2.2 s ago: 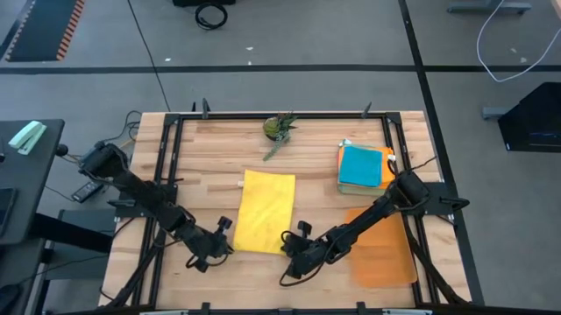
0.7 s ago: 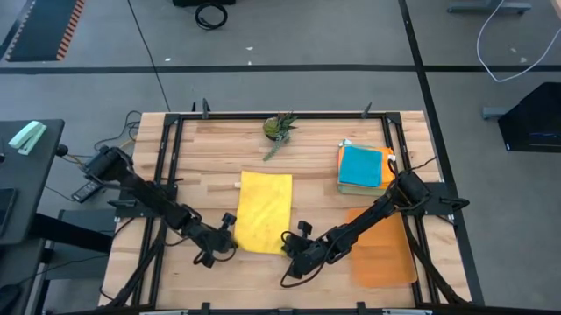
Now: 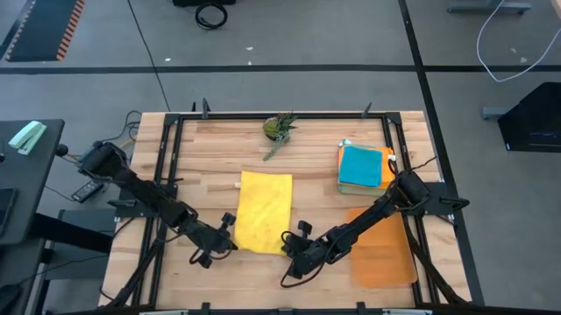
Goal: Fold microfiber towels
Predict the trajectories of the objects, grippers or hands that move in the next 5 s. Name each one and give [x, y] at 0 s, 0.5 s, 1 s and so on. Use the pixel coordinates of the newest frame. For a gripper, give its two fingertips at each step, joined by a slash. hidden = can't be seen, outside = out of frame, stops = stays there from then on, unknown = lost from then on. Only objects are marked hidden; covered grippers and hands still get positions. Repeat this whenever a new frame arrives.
robot's left gripper: [238, 248]/[237, 248] [235, 239]/[235, 239] [235, 245]/[235, 245] [235, 243]/[234, 245] [235, 239]/[232, 247] [228, 253]/[226, 259] [228, 253]/[226, 259] [228, 253]/[225, 259] [227, 256]/[223, 262] [231, 250]/[226, 258] [231, 248]/[227, 257]
robot's right gripper: [284, 249]/[284, 249] [284, 249]/[284, 249] [283, 251]/[283, 251] [283, 252]/[283, 252] [283, 252]/[283, 252] [279, 267]/[278, 262] [278, 272]/[278, 261] stops

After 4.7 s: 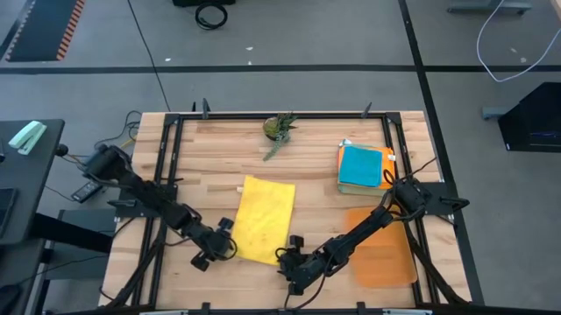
yellow microfiber towel: [263, 220] [263, 220] [260, 226] [259, 234] [259, 238] [261, 240] [262, 242] [262, 241] [263, 239] [265, 233] [265, 233]
robot's left gripper: [231, 249]/[226, 257] [231, 248]/[227, 256] [226, 254]/[226, 255] [223, 269]/[222, 269] [222, 277]/[221, 278] [237, 230]/[237, 230] [238, 220]/[238, 223] [239, 224]/[239, 227] [239, 226]/[240, 226] [242, 217]/[242, 217] [246, 231]/[246, 232]
robot's right gripper: [280, 272]/[281, 262] [280, 272]/[281, 262] [281, 272]/[281, 263] [281, 272]/[281, 272] [282, 278]/[282, 278] [287, 231]/[287, 231] [287, 225]/[288, 223] [287, 231]/[289, 227] [285, 222]/[285, 222] [283, 210]/[283, 210] [277, 220]/[277, 220]

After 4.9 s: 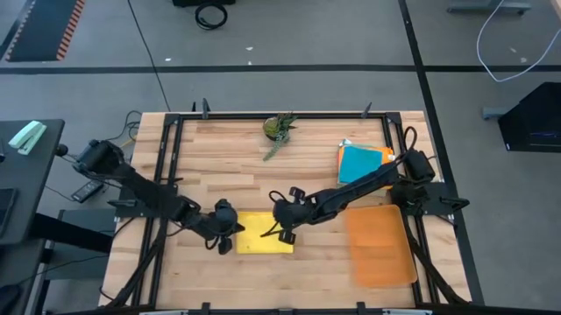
robot's left gripper: [244, 228]/[244, 229] [248, 234]/[248, 234] [251, 226]/[251, 226] [259, 219]/[259, 220] [250, 227]/[250, 227] [254, 218]/[254, 218] [254, 246]/[254, 247] [245, 228]/[245, 229] [235, 251]/[234, 253] [248, 262]/[241, 274] [250, 255]/[244, 267]
robot's right gripper: [278, 216]/[278, 215] [276, 230]/[276, 230] [288, 239]/[288, 239] [277, 240]/[277, 240] [288, 226]/[288, 226] [280, 248]/[280, 248] [278, 211]/[278, 211] [283, 240]/[283, 240] [282, 248]/[281, 243] [288, 250]/[285, 236] [293, 251]/[289, 238]

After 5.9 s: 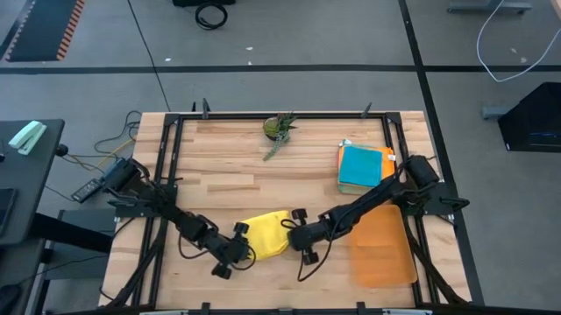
yellow microfiber towel: [266, 234] [300, 201] [334, 168] [361, 145] [360, 156] [363, 161] [366, 164] [366, 166] [352, 169] [322, 186] [289, 207]
stack of folded towels: [365, 169] [365, 169] [365, 169] [365, 169] [365, 169] [365, 169] [365, 169] [365, 170] [351, 173] [322, 189] [290, 209]
robot's left gripper: [248, 254]/[247, 255] [288, 213]/[287, 213] [325, 166]/[325, 167] [346, 151]/[346, 152] [342, 164]/[342, 165] [343, 171]/[342, 171] [341, 165]/[339, 179] [295, 154]/[295, 162] [258, 158]/[258, 160] [249, 168]/[249, 170] [246, 175]/[246, 176]
robot's right gripper: [292, 241]/[292, 240] [325, 192]/[325, 191] [372, 142]/[373, 142] [394, 138]/[394, 138] [385, 165]/[385, 162] [386, 162]/[392, 150] [370, 162]/[380, 157] [369, 166]/[370, 166] [360, 175]/[361, 175] [326, 194]/[326, 194] [293, 210]/[293, 210]

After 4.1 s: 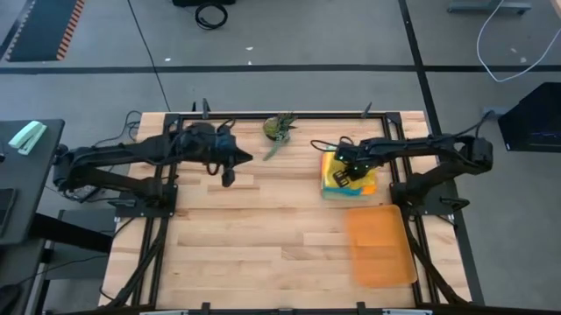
yellow microfiber towel: [349, 170] [316, 190] [289, 207] [289, 207] [289, 207] [289, 207] [289, 207] [290, 208] [287, 210] [283, 213] [290, 220]
stack of folded towels: [348, 173] [316, 193] [290, 209] [290, 209] [290, 209] [290, 209] [290, 209] [291, 209] [288, 210] [284, 212] [291, 220]
robot's left gripper: [253, 159]/[253, 160] [249, 170]/[249, 172] [245, 176]/[245, 177] [238, 186]/[244, 193] [252, 196]/[265, 201] [252, 209]/[266, 210] [258, 214]/[270, 213] [264, 219]/[276, 219] [263, 219]/[276, 218] [265, 218]/[273, 218] [278, 221]/[280, 222]
robot's right gripper: [351, 177]/[351, 177] [316, 200]/[316, 199] [292, 209]/[292, 208] [304, 193]/[308, 187] [311, 207]/[322, 201] [310, 204]/[324, 198] [306, 203]/[319, 197] [303, 210]/[316, 203] [307, 207]/[320, 199] [293, 213]/[304, 206] [296, 217]/[298, 215]

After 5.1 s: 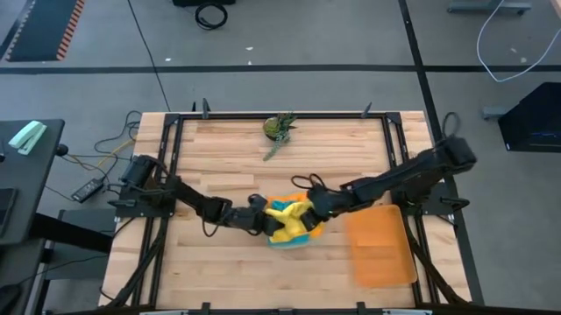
yellow microfiber towel: [291, 221] [320, 228] [349, 235] [378, 242] [376, 245] [374, 248] [373, 250] [374, 250] [375, 245] [375, 240] [373, 240]
stack of folded towels: [293, 221] [322, 227] [351, 232] [380, 237] [378, 240] [376, 243] [375, 245] [376, 246] [376, 244] stops
robot's left gripper: [283, 224]/[285, 225] [325, 234]/[326, 237] [360, 248]/[361, 250] [369, 245]/[371, 247] [362, 254]/[366, 261] [343, 209]/[347, 222] [342, 201]/[344, 214] [360, 240]/[358, 252] [359, 243]/[359, 245] [352, 232]/[352, 234] [356, 218]/[356, 219]
robot's right gripper: [301, 219]/[302, 218] [344, 235]/[346, 235] [386, 247]/[388, 246] [398, 236]/[400, 234] [397, 241]/[399, 240] [393, 243]/[396, 242] [392, 245]/[404, 240] [383, 242]/[392, 238] [370, 233]/[370, 233] [365, 228]/[365, 227] [352, 250]/[352, 250]

